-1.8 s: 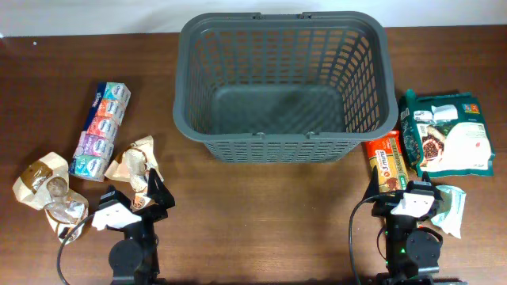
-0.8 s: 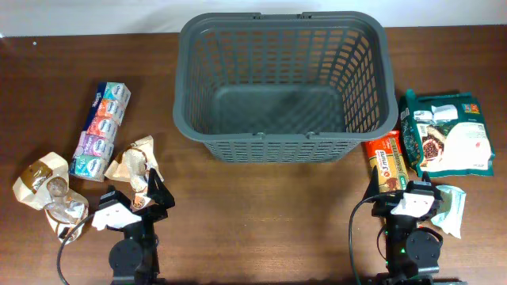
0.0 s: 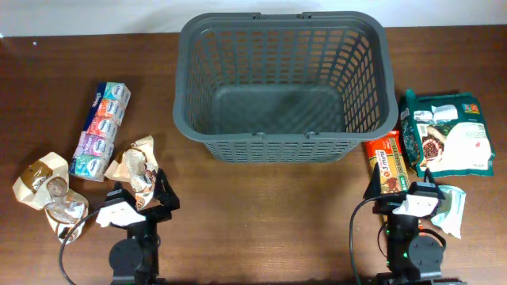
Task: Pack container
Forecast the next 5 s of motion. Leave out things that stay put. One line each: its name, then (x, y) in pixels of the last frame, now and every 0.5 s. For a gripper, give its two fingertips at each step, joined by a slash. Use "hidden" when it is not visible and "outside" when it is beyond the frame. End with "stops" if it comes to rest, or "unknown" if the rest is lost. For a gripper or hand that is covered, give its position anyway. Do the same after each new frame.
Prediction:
robot's left gripper: (123, 181)/(160, 170) (120, 152)/(166, 151) (107, 109)/(162, 116) (77, 90)/(136, 92) (75, 88)/(129, 90) (76, 86)/(129, 89) (79, 88)/(131, 90) (79, 89)/(131, 92) (81, 95)/(133, 100) stops
robot's right gripper: (379, 163)/(425, 168) (403, 157)/(460, 161) (441, 164)/outside (470, 115)/outside outside outside outside (427, 89)/(465, 88) (422, 110)/(462, 111) (405, 145)/(445, 147) (391, 170)/(430, 176)

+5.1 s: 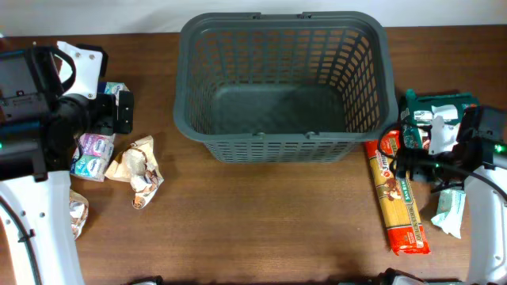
red and yellow spaghetti pack: (395, 192) (395, 192) (395, 192) (395, 192) (398, 189) (406, 167) (448, 90) (417, 48) (300, 66) (280, 116) (280, 116)
robot's right gripper: (391, 166)/(431, 173) (385, 179)/(423, 183) (378, 188)/(413, 182) (373, 188)/(406, 183) (392, 174)/(394, 173) (387, 166)/(390, 166) (472, 56)/(477, 56) outside (285, 58)/(298, 41) (325, 15)/outside outside

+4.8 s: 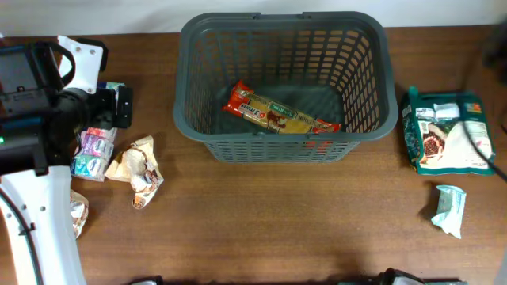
dark green pouch: (448, 132) (448, 132) (448, 132) (448, 132) (448, 132) (448, 132) (448, 132) (449, 131) (451, 129) (455, 131) (472, 92)
robot's left gripper: (79, 86)/(131, 95) (79, 86)/(131, 95) (79, 86)/(131, 95) (86, 92)/(135, 100) stops
robot's right gripper: outside outside (496, 129)/outside (470, 113)/outside (467, 114)/outside (450, 123)/(486, 130) (447, 127)/(483, 133) (443, 129)/(479, 135) (459, 132)/(462, 132) (467, 132)/(469, 132) (496, 78)/(499, 78)

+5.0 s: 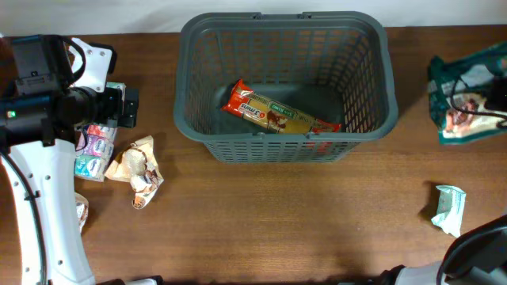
dark green pouch: (475, 95) (425, 64) (371, 41) (325, 79) (315, 111) stops
robot's right gripper: (499, 81)/(501, 82) outside outside (330, 59)/(343, 52) (357, 28)/(412, 5) outside outside (441, 165)/(476, 190) (427, 178)/(469, 184) (425, 197)/(463, 208) (432, 201)/(459, 211)

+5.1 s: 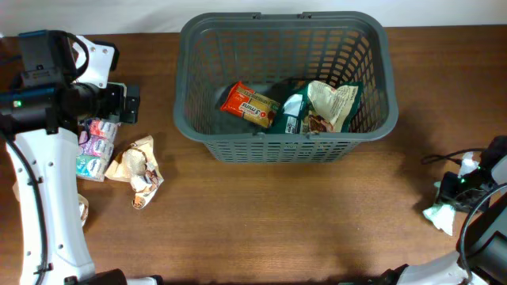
small mint-green packet: (444, 207) (402, 130) (361, 52) (324, 30) (308, 58) (297, 77) stops
robot's left gripper: (92, 91)/(139, 99) (91, 88)/(138, 96) (91, 88)/(138, 95) (91, 87)/(138, 95) (82, 83)/(131, 90) (31, 106)/(75, 112) (86, 105)/(116, 116) (104, 98)/(131, 111) (103, 99)/(130, 111) (96, 99)/(124, 110) (98, 100)/(123, 110)
robot's right gripper: (441, 203)/(451, 207) (454, 165)/(456, 166) outside (319, 52)/(321, 51) (333, 14)/outside outside (486, 41)/outside (472, 59)/outside (468, 59)/outside stops

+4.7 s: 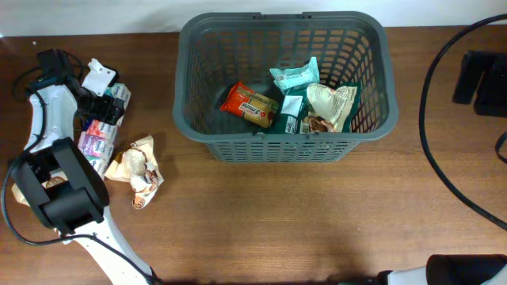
multicoloured tissue multipack: (101, 131) (102, 128) (99, 120) (93, 109) hidden (270, 77) (262, 96) (259, 103) stops
robot's left gripper: (95, 99)/(124, 110) (101, 103)/(124, 111) (110, 103)/(111, 104) outside outside (295, 57)/(299, 70) outside (7, 103)/(38, 88) (59, 197)/(79, 178) (53, 196)/(74, 175) (55, 215)/(72, 190)
robot's right gripper: (467, 58)/outside (466, 58)/outside (465, 58)/outside (462, 58)/outside (458, 58)/outside (454, 59)/outside (452, 56)/outside (447, 55)/outside (445, 53)/outside stops

